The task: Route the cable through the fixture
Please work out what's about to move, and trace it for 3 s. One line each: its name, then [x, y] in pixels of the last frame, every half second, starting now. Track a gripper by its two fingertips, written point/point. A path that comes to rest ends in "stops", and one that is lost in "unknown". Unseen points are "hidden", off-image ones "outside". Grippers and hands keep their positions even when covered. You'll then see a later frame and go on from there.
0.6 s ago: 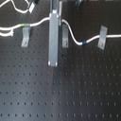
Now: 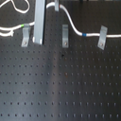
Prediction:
white cable: [57, 5] [58, 8] [58, 11] [59, 14] [62, 22] [58, 22] [59, 28]
robot gripper: [57, 11]/[57, 5] [58, 13]/[58, 8] [59, 16]/[59, 11] [59, 19]/[59, 14] [61, 26]/[61, 22] [56, 27]/[56, 22] [58, 33]/[58, 29]

